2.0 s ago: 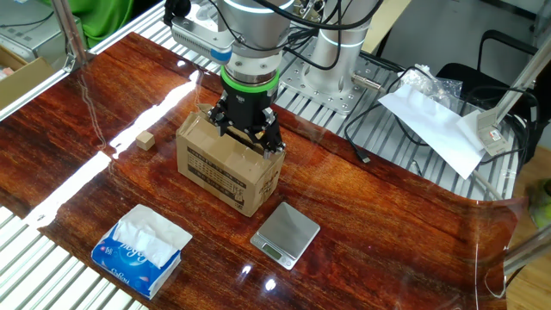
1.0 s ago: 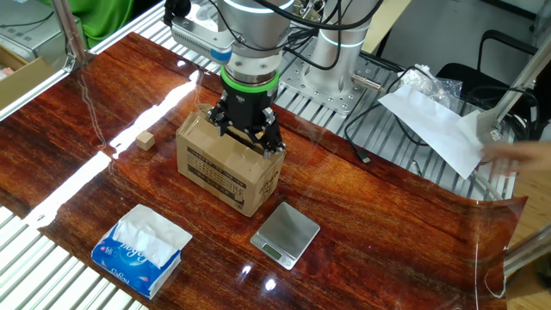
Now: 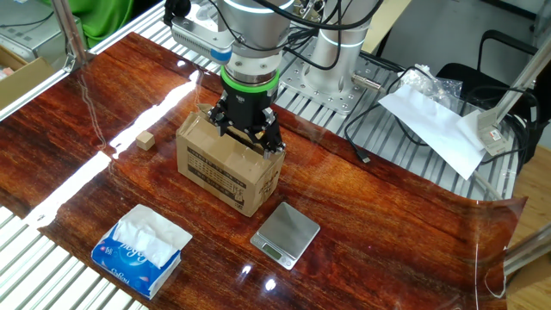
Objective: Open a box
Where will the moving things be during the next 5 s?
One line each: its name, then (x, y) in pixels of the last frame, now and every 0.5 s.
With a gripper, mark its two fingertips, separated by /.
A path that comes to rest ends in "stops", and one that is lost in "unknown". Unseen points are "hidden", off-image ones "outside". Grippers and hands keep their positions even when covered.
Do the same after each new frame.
gripper: (266, 155)/(224, 133) (263, 156)/(227, 136) (255, 153)/(237, 143) (246, 148)/(246, 148) (241, 148)/(241, 148) (239, 144)/(239, 144) (238, 142)/(238, 142) (238, 147)/(238, 147) (238, 154)/(238, 154) (238, 157)/(238, 157) (237, 158)/(237, 158)

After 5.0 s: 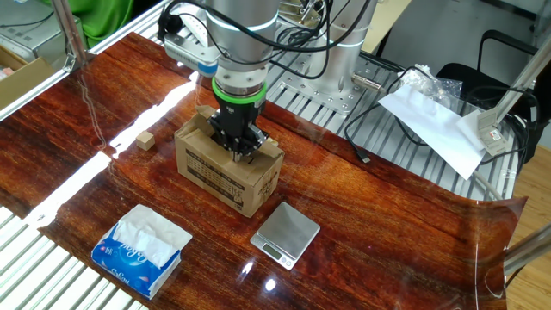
gripper: (237, 158)/(237, 158) (237, 156)/(237, 156) (237, 151)/(237, 151) (237, 144)/(237, 144) (241, 138)/(241, 138) (245, 135)/(245, 135) (252, 133)/(252, 133) stops

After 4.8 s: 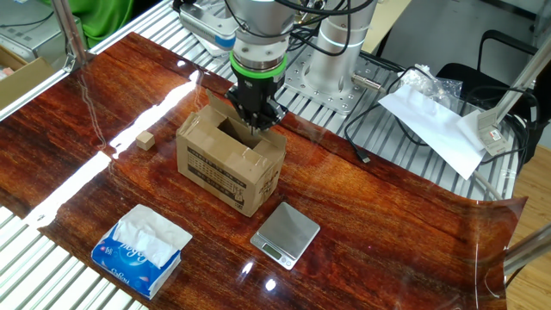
gripper: (255, 132)/(255, 132) (255, 132)/(255, 132) (255, 132)/(255, 132) (255, 133)/(255, 133) (256, 132)/(256, 132) (256, 132)/(256, 132) (255, 133)/(255, 133) (255, 133)/(255, 133) (256, 133)/(256, 133) (264, 128)/(264, 128) (270, 125)/(270, 125)

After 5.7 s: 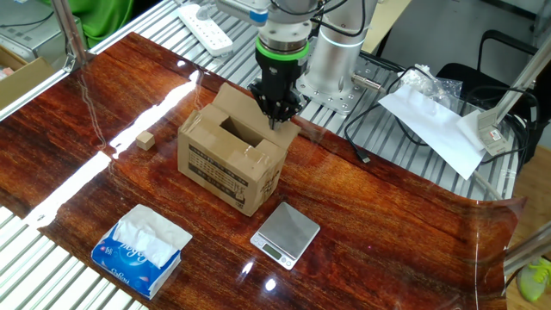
gripper: (277, 127)/(277, 127) (278, 129)/(278, 129) (277, 132)/(277, 132) (277, 134)/(277, 134) (276, 136)/(276, 136) (276, 134)/(276, 134) (274, 129)/(274, 129) (264, 130)/(264, 130) (259, 135)/(259, 135) stops

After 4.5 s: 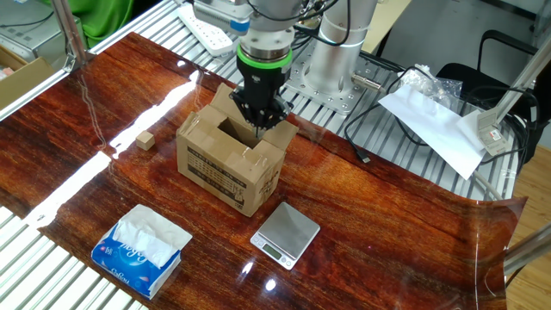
gripper: (260, 135)/(260, 135) (260, 135)/(260, 135) (259, 136)/(259, 136) (260, 135)/(260, 135) (259, 135)/(259, 135) (256, 137)/(256, 137) (250, 143)/(250, 143) (243, 152)/(243, 152) (237, 154)/(237, 154) (229, 159)/(229, 159) (223, 169)/(223, 169)

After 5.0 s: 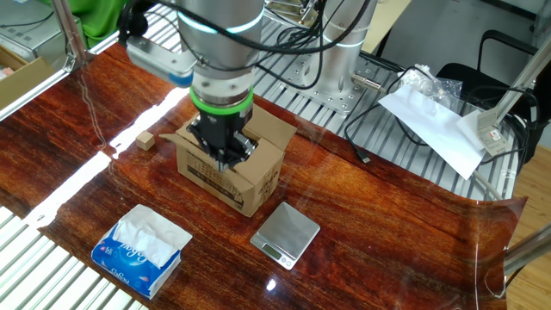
gripper: (223, 169)/(223, 169) (220, 179)/(220, 179) (221, 185)/(221, 185) (220, 189)/(220, 189) (220, 190)/(220, 190) (220, 189)/(220, 189) (219, 187)/(219, 187) (219, 176)/(219, 176) (225, 163)/(225, 163) (227, 153)/(227, 153) (227, 147)/(227, 147)

